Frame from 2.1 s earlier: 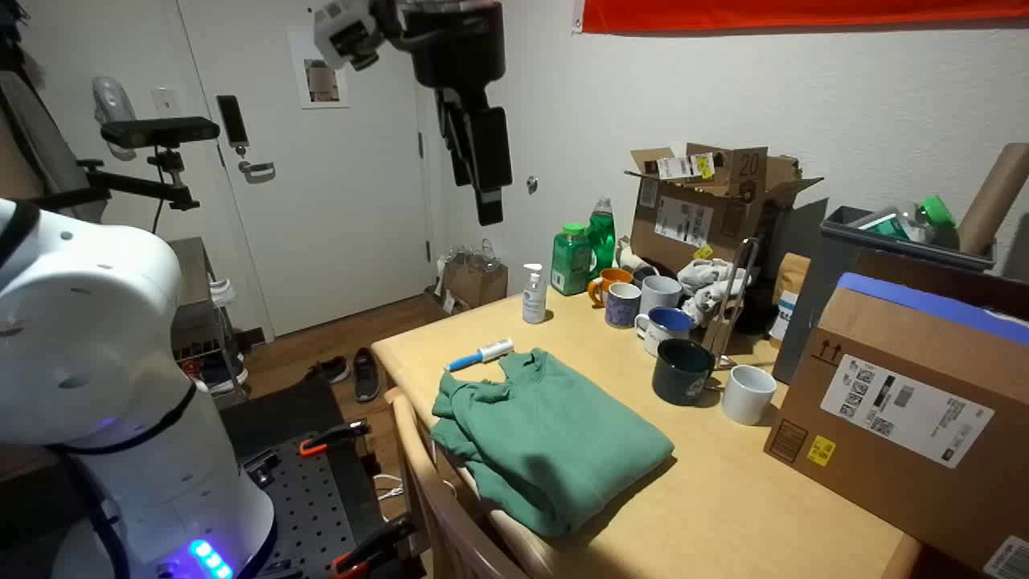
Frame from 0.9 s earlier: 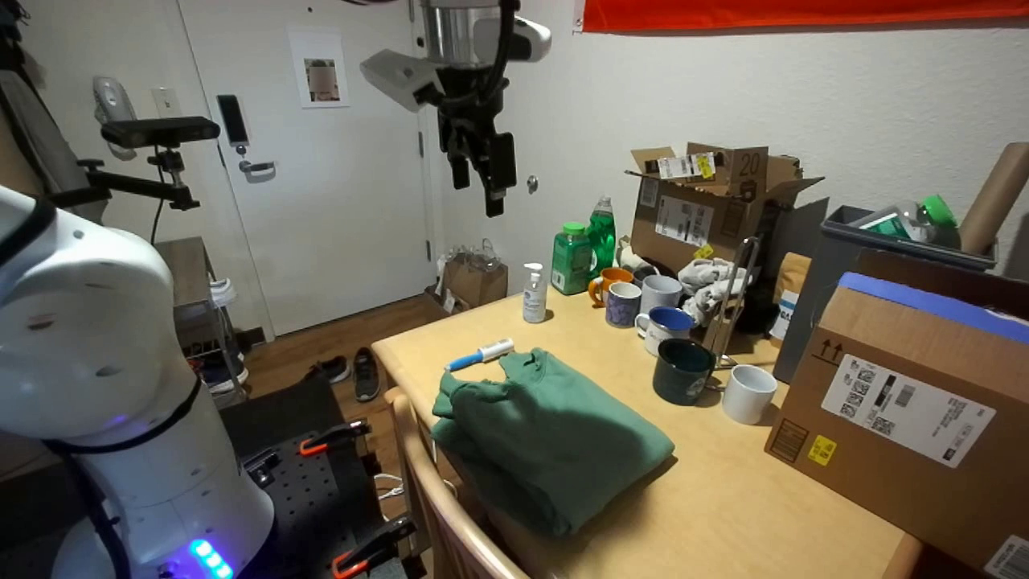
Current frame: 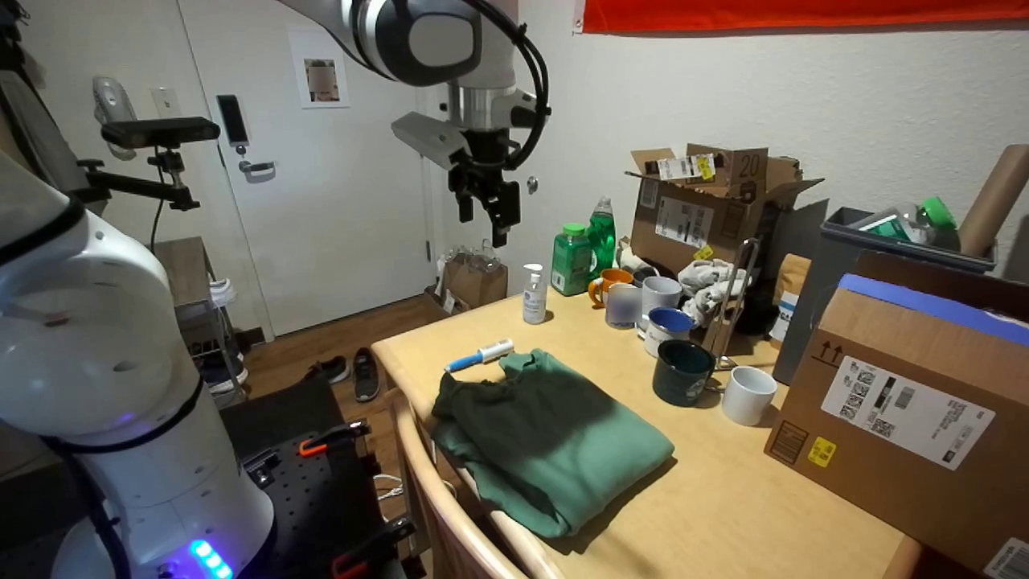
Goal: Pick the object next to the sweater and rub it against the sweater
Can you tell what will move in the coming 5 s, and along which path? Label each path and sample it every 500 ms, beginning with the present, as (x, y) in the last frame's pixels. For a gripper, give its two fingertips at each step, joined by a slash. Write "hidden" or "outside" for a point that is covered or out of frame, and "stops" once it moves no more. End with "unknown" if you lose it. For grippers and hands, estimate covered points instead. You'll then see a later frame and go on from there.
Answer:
gripper: (500, 244)/(469, 221) (493, 257)/(463, 232) (478, 288)/(451, 259) (464, 306)/(439, 277) (455, 328)/(431, 301) (463, 340)/(443, 313) (465, 349)/(442, 324) (467, 362)/(446, 336) (472, 373)/(455, 347) (470, 371)/(462, 359) (469, 368)/(467, 364)

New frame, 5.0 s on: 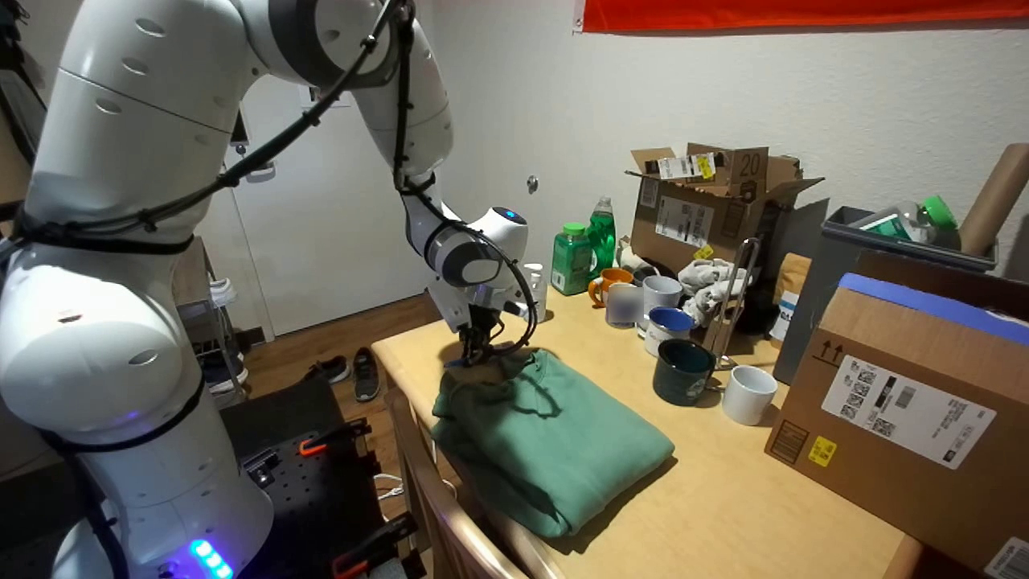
blue-handled lint roller: (481, 354) (478, 345) (475, 332) (480, 336) (480, 342) (480, 347) (479, 352) (485, 356) (502, 369) (513, 379) (517, 385)
gripper: (469, 368)/(467, 364) (466, 357)/(463, 354) (459, 342)/(457, 339) (464, 346)/(462, 343) (465, 359)/(463, 356) (464, 363)/(461, 360) (463, 365)/(461, 361) (470, 370)/(467, 367) (487, 380)/(484, 377) (502, 397)/(499, 393) (503, 402)/(500, 398)

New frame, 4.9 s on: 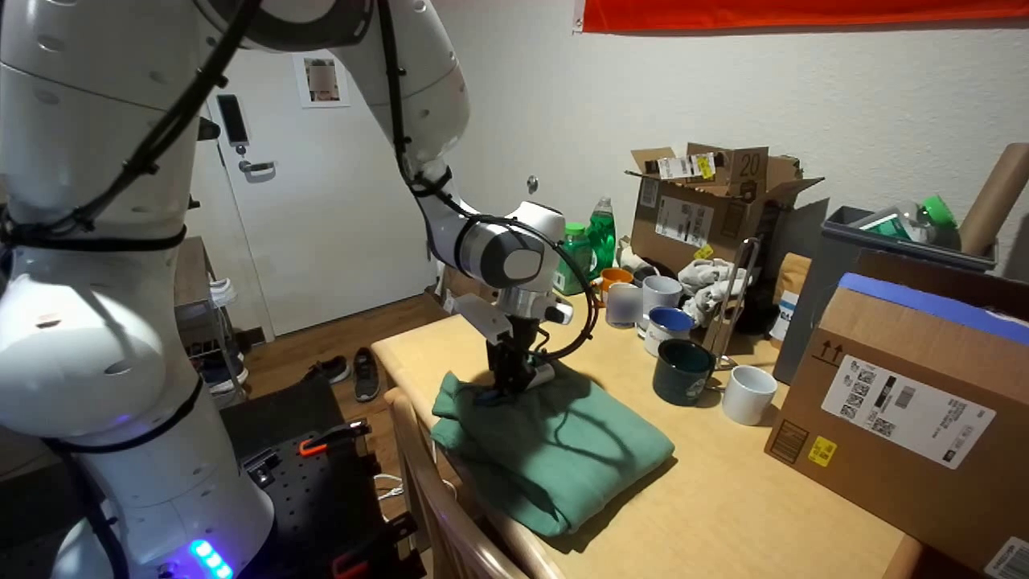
blue-handled lint roller: (516, 384) (518, 388) (518, 392) (520, 405) (524, 411) (528, 421) (532, 429) (536, 427) (540, 433) (543, 441) (547, 449)
gripper: (503, 401)/(500, 397) (505, 405)/(502, 401) (502, 407)/(498, 403) (502, 418)/(498, 413) (506, 430)/(502, 425) (509, 436)/(506, 430) (512, 445)/(510, 439) (518, 441)/(514, 436) (520, 452)/(517, 446) (523, 458)/(519, 452) (527, 468)/(523, 462)

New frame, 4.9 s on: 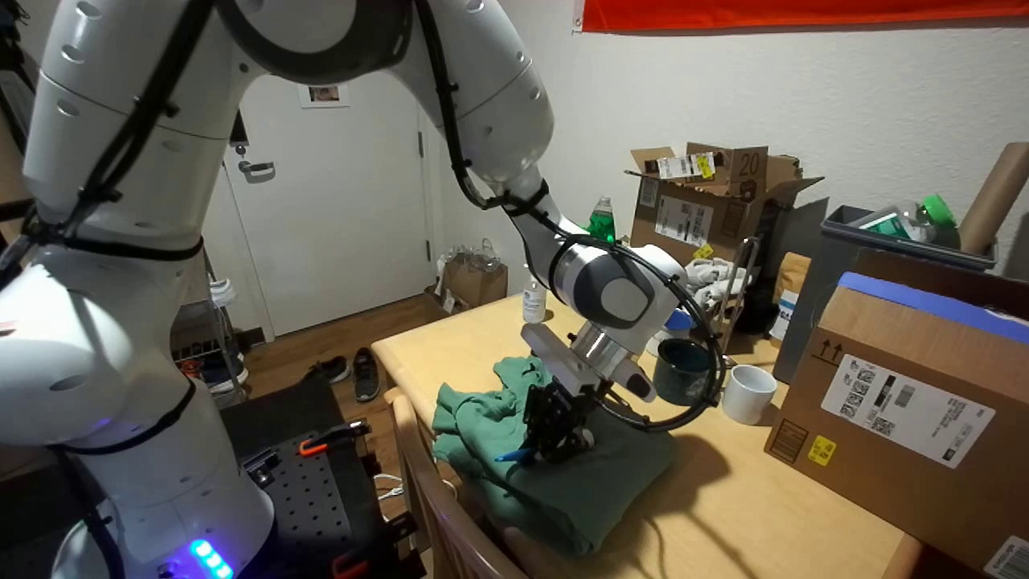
blue-handled lint roller: (547, 447) (552, 459) (563, 466) (561, 460) (560, 454) (547, 431) (532, 403) (525, 391) (529, 402) (533, 414) (536, 426)
gripper: (526, 467)/(523, 460) (529, 480)/(525, 473) (540, 487)/(536, 480) (550, 491)/(546, 484) (541, 476)/(537, 469) (528, 451)/(523, 445) (513, 416)/(509, 411) (507, 407)/(503, 403) (511, 418)/(507, 413) (508, 431)/(505, 425) (507, 441)/(504, 434)

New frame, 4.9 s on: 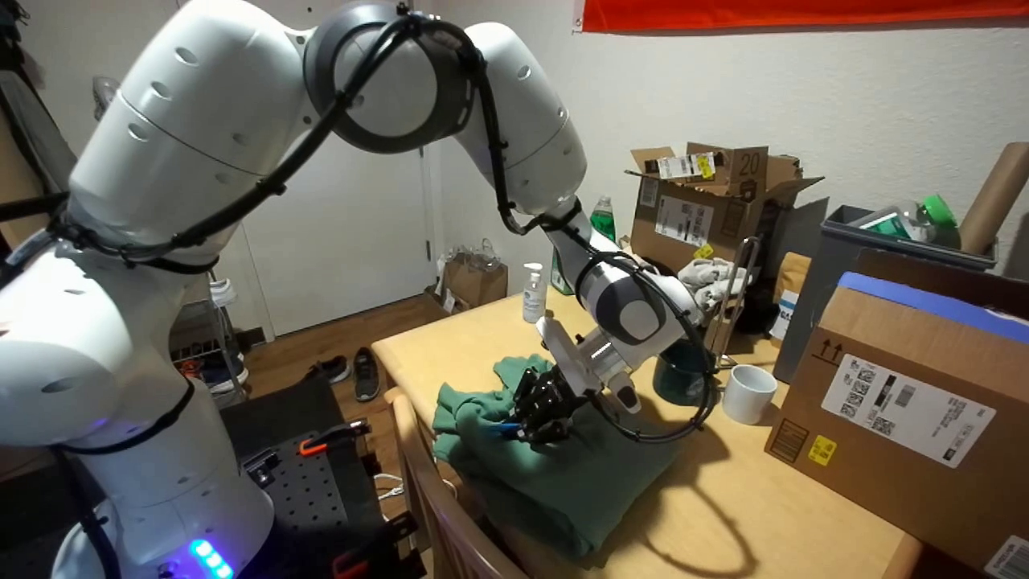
blue-handled lint roller: (535, 425) (539, 432) (543, 440) (545, 442) (548, 444) (550, 445) (558, 456) (566, 466) (578, 480) (594, 498) (589, 488)
gripper: (506, 440)/(504, 433) (511, 453)/(508, 445) (516, 454)/(513, 447) (522, 460)/(520, 452) (522, 459)/(519, 452) (523, 461)/(520, 454) (530, 468)/(528, 460) (538, 481)/(536, 472) (548, 493)/(546, 484) (565, 516)/(563, 506) (559, 508)/(557, 498)

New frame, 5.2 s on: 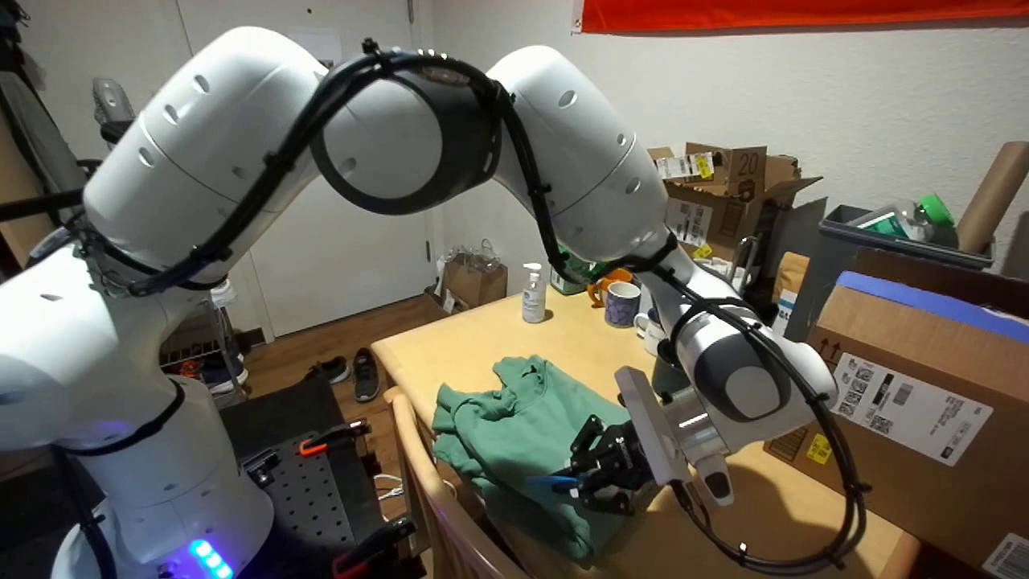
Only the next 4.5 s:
blue-handled lint roller: (584, 479) (575, 451) (564, 432) (550, 419) (536, 407) (525, 399) (517, 389) (508, 378) (499, 368) (490, 358)
gripper: (556, 495)/(554, 486) (549, 466)/(547, 458) (537, 447)/(534, 440) (521, 439)/(518, 433) (508, 423)/(505, 416) (498, 414)/(495, 409) (495, 405)/(492, 399) (488, 392)/(485, 387) (482, 382)/(479, 377) (471, 371)/(468, 367)

